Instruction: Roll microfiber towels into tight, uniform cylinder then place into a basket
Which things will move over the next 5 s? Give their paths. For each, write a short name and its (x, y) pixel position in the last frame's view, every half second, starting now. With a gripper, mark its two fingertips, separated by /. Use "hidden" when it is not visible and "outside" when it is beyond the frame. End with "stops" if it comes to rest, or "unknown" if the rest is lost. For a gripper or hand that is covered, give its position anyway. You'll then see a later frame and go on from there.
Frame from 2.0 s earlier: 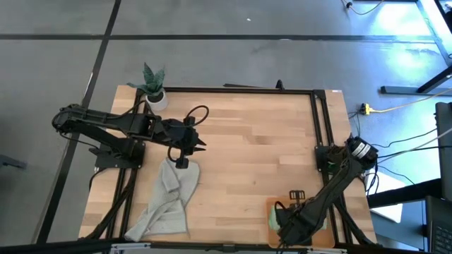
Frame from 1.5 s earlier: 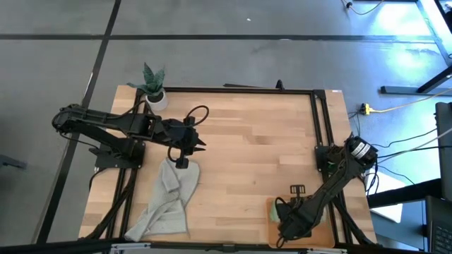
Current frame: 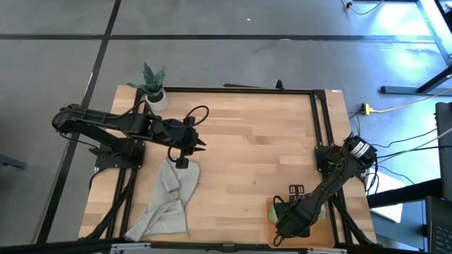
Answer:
robot's left gripper: (206, 146)/(205, 149) (206, 146)/(205, 149) (206, 146)/(205, 149) (205, 154)/(204, 157) stops
robot's right gripper: (298, 215)/(297, 205) (296, 214)/(294, 205) (293, 213)/(291, 204) (292, 216)/(290, 204) (289, 220)/(286, 208) (289, 220)/(286, 208) (289, 220)/(286, 208) (289, 220)/(286, 208) (287, 220)/(286, 208) (287, 223)/(285, 206) (288, 227)/(286, 208)

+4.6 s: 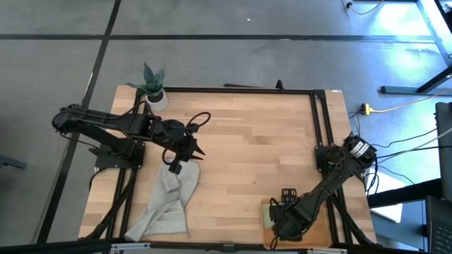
robot's left gripper: (204, 155)/(203, 159) (204, 155)/(203, 159) (204, 155)/(203, 159) (204, 155)/(203, 159) (204, 155)/(203, 159) (204, 155)/(203, 159) (204, 155)/(203, 158) (203, 153)/(203, 157) (182, 172)/(182, 175) (172, 182)/(171, 186) (169, 184)/(169, 188)
robot's right gripper: (287, 224)/(286, 206) (288, 227)/(287, 208) (277, 224)/(276, 203) (259, 209)/(262, 189) (242, 201)/(246, 182) (235, 204)/(238, 185) (230, 196)/(233, 181) (221, 192)/(222, 178) (206, 183)/(208, 170) (194, 171)/(197, 159) (193, 171)/(196, 160)

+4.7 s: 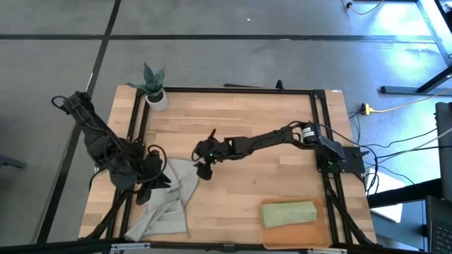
grey microfiber towel: (167, 202) (167, 202) (167, 202) (171, 198) (174, 195) (177, 192) (178, 191) (180, 189) stops
robot's left gripper: (171, 183)/(170, 187) (169, 184)/(169, 187) (169, 183)/(168, 187) (171, 181)/(170, 184) (172, 178)/(172, 181) (173, 179)/(173, 183) (174, 174)/(175, 179) (186, 175)/(187, 180) (190, 175)/(191, 180) (189, 172)/(190, 177) (188, 173)/(188, 174)
robot's right gripper: (194, 167)/(197, 156) (194, 172)/(196, 161) (195, 170)/(197, 164) (197, 167)/(197, 166) (204, 158)/(204, 158) (203, 153)/(203, 152) (203, 152)/(203, 152) (205, 148)/(205, 148) stops

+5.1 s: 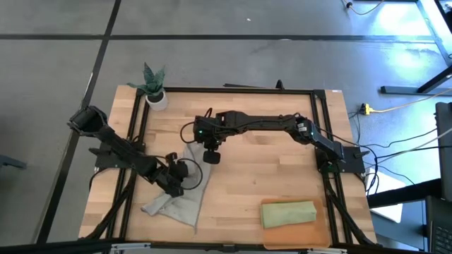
grey microfiber towel: (182, 187) (189, 183) (200, 169) (208, 156) (216, 128) (217, 130) (216, 140) (215, 150) (216, 128) (217, 105) (219, 99)
robot's left gripper: (187, 175)/(188, 175) (187, 172)/(187, 172) (183, 154)/(183, 154) (185, 134)/(185, 134) (185, 102)/(185, 102) (194, 78)/(194, 78) (195, 120)/(195, 120) (191, 145)/(191, 145) (193, 121)/(193, 121) (188, 86)/(188, 86) (189, 80)/(189, 80)
robot's right gripper: (205, 146)/(205, 146) (215, 144)/(215, 143) (225, 133)/(225, 132) (232, 120)/(232, 120) (244, 98)/(244, 97) (253, 75)/(254, 75) (248, 111)/(248, 111) (246, 143)/(246, 143) (247, 121)/(247, 121) (255, 89)/(255, 88) (254, 66)/(255, 66)

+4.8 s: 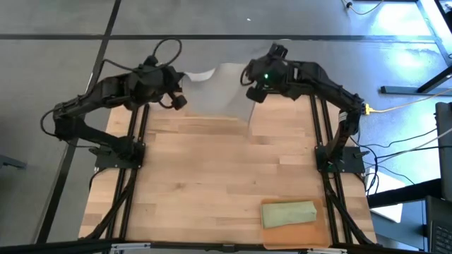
grey microfiber towel: (218, 92) (221, 110) (224, 132) (227, 147) (227, 150) (227, 150) stops
robot's left gripper: (184, 74)/(184, 74) (195, 100)/(195, 100) (196, 135)/(196, 135) (190, 161)/(190, 161) (190, 156)/(190, 156) (192, 147)/(192, 147) (191, 141)/(191, 141) (193, 133)/(193, 133) (198, 134)/(198, 134) (197, 130)/(197, 130) (195, 127)/(197, 129)
robot's right gripper: (255, 67)/(255, 67) (256, 87)/(257, 87) (251, 122)/(251, 122) (252, 156)/(252, 156) (262, 160)/(262, 160) (266, 153)/(266, 153) (259, 144)/(259, 144) (264, 135)/(264, 135) (263, 135)/(263, 135) stops

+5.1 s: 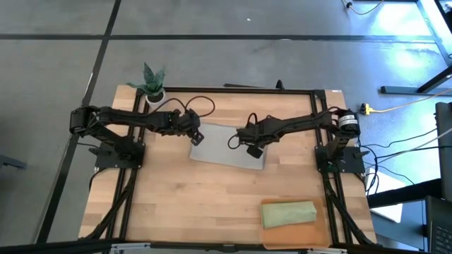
robot's left gripper: (195, 126)/(197, 128) (199, 135)/(200, 138) (200, 144)/(201, 147) (200, 155)/(201, 158) (204, 160)/(205, 163) (191, 150)/(192, 153) (193, 155)/(195, 158) (202, 159)/(203, 162) (198, 152)/(199, 155) (200, 162)/(200, 165) (204, 169)/(205, 172)
robot's right gripper: (260, 139)/(263, 133) (250, 165)/(253, 159) (250, 163)/(254, 157) (250, 149)/(254, 144) (247, 138)/(250, 133) (248, 148)/(251, 143) (250, 136)/(254, 131) (245, 124)/(249, 120) (234, 157)/(235, 151) (235, 154)/(237, 148) (237, 144)/(239, 138)

